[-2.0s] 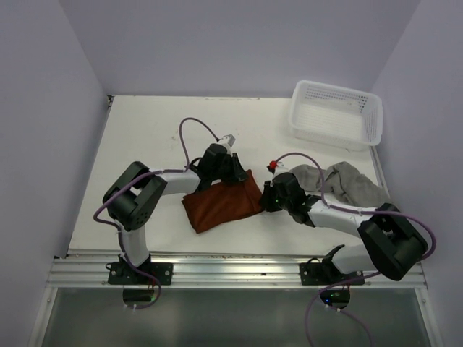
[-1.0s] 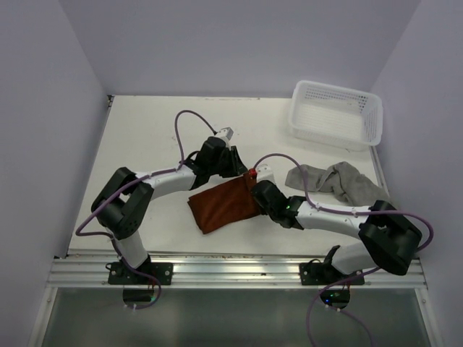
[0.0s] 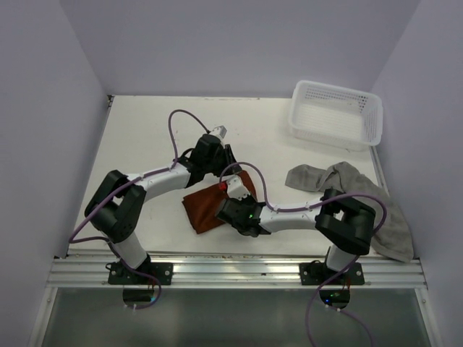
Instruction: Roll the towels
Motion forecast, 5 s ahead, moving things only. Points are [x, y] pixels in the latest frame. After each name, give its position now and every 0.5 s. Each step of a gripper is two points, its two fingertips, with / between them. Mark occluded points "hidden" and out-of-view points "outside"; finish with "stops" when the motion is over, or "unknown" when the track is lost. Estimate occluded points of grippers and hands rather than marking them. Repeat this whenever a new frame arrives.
robot's left gripper: [236, 170]/[241, 169] [237, 170]/[242, 169] [239, 177]/[243, 176] [237, 184]/[241, 183] [237, 186]/[241, 185] [237, 187]/[240, 187] [237, 187]/[240, 187] [237, 187]/[240, 187] [237, 187]/[240, 187] [238, 182]/[242, 182] [241, 176]/[245, 175]
robot's right gripper: [254, 202]/[255, 202] [250, 202]/[251, 202] [244, 204]/[245, 204] [244, 205]/[245, 204] [246, 211]/[251, 206] [230, 205]/[241, 198] [246, 200]/[256, 197] [245, 206]/[255, 205] [244, 209]/[252, 208] [255, 204]/[255, 204] [259, 201]/[259, 201]

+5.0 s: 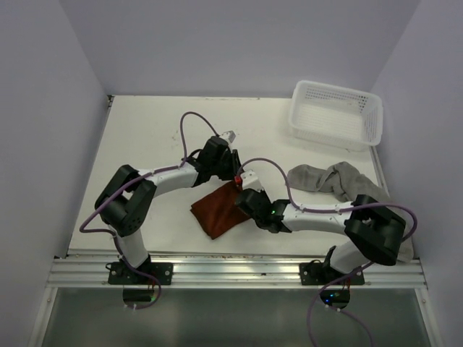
robot's left gripper: [241, 176]/[246, 175] [242, 176]/[246, 176] [244, 179]/[248, 178] [240, 187]/[244, 186] [240, 186]/[243, 186] [239, 187]/[243, 187] [238, 187]/[242, 187] [238, 187]/[242, 187] [238, 187]/[241, 187] [237, 185]/[241, 185] [235, 183]/[239, 183]
robot's right gripper: [258, 202]/[259, 202] [256, 205]/[256, 205] [255, 206]/[255, 205] [252, 207]/[254, 206] [244, 206]/[255, 200] [253, 201]/[265, 200] [253, 206]/[264, 206] [250, 205]/[261, 205] [250, 206]/[251, 206] [257, 202]/[258, 202] [258, 206]/[259, 205]

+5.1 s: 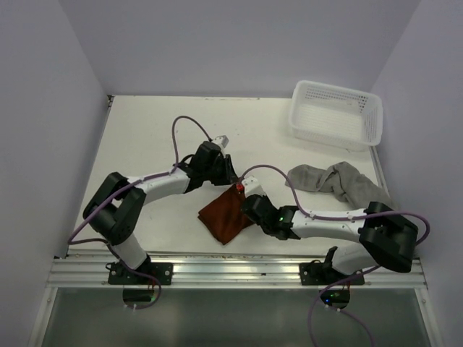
robot's left gripper: [234, 180]/[238, 180] [233, 177]/[237, 177] [230, 184]/[234, 184] [239, 185]/[243, 185] [235, 195]/[239, 195] [235, 195]/[239, 195] [235, 195]/[238, 195] [234, 195]/[238, 195] [233, 195]/[237, 195] [233, 186]/[237, 186] [232, 182]/[236, 181]
robot's right gripper: [258, 207]/[260, 206] [250, 210]/[251, 209] [246, 214]/[246, 213] [246, 214]/[246, 213] [244, 215]/[245, 214] [239, 211]/[249, 204] [247, 205]/[259, 202] [243, 213]/[254, 212] [245, 214]/[246, 214] [253, 212]/[254, 212] [252, 213]/[253, 212]

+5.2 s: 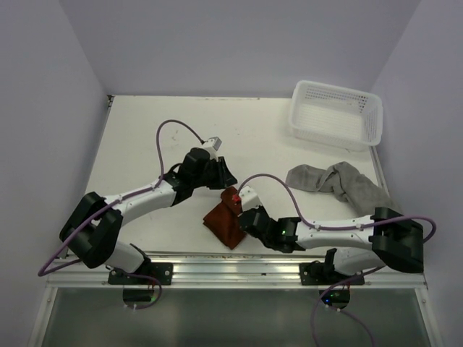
rust-brown towel: [229, 218] [229, 222] [229, 226] [229, 227] [229, 228] [228, 228] [226, 229] stops
robot's left gripper: [232, 180]/[236, 180] [231, 187]/[235, 187] [229, 201]/[233, 201] [225, 207]/[229, 207] [225, 207]/[229, 207] [225, 207]/[229, 207] [225, 207]/[229, 207] [226, 198]/[230, 198] [226, 197]/[230, 197] [230, 198]/[234, 198] [227, 210]/[231, 210]
robot's right gripper: [250, 215]/[251, 214] [244, 220]/[246, 219] [240, 225]/[241, 224] [236, 228]/[242, 223] [236, 218]/[248, 211] [235, 219]/[247, 214] [234, 225]/[240, 222] [233, 229]/[237, 226] [232, 229]/[237, 225] [232, 228]/[237, 223] [229, 233]/[233, 228]

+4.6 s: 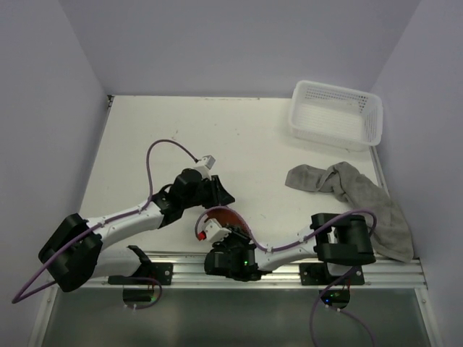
robot's left gripper: [230, 199]/[234, 199] [226, 212]/[230, 212] [222, 219]/[226, 218] [222, 219]/[226, 219] [221, 220]/[225, 219] [220, 222]/[223, 222] [220, 218]/[224, 218] [223, 204]/[228, 203] [220, 216]/[224, 215] stops
robot's right gripper: [231, 228]/[236, 224] [228, 233]/[232, 229] [225, 237]/[233, 230] [218, 237]/[230, 227] [227, 227]/[241, 220] [221, 236]/[231, 231] [225, 233]/[230, 230] [228, 231]/[232, 227] [224, 235]/[233, 227] [217, 236]/[234, 221] [215, 238]/[232, 225]

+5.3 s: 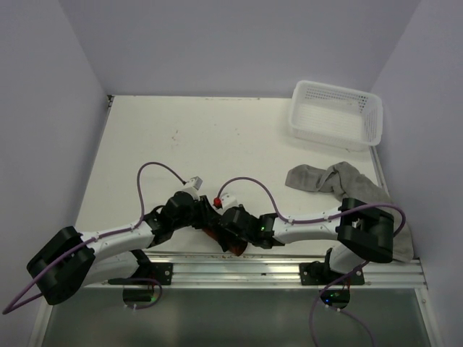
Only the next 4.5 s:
rust-brown towel: [225, 234] [232, 221] [240, 205] [280, 119] [300, 106] [307, 115] [307, 118] hidden hidden hidden
robot's left gripper: [218, 218]/[222, 218] [218, 218]/[222, 217] [197, 163]/[204, 161] [187, 153]/[196, 152] [178, 156]/[188, 155] [179, 158]/[189, 158] [181, 160]/[191, 159] [180, 160]/[194, 159] [178, 158]/[196, 157] [175, 156]/[197, 155]
robot's right gripper: [219, 241]/[235, 229] [225, 239]/[231, 234] [237, 223]/[244, 219] [275, 115]/[282, 116] [301, 108]/[308, 110] [307, 120]/[313, 122] [301, 120]/[318, 126] [299, 118]/[319, 125] [304, 102]/[325, 110] [292, 107]/[310, 111]

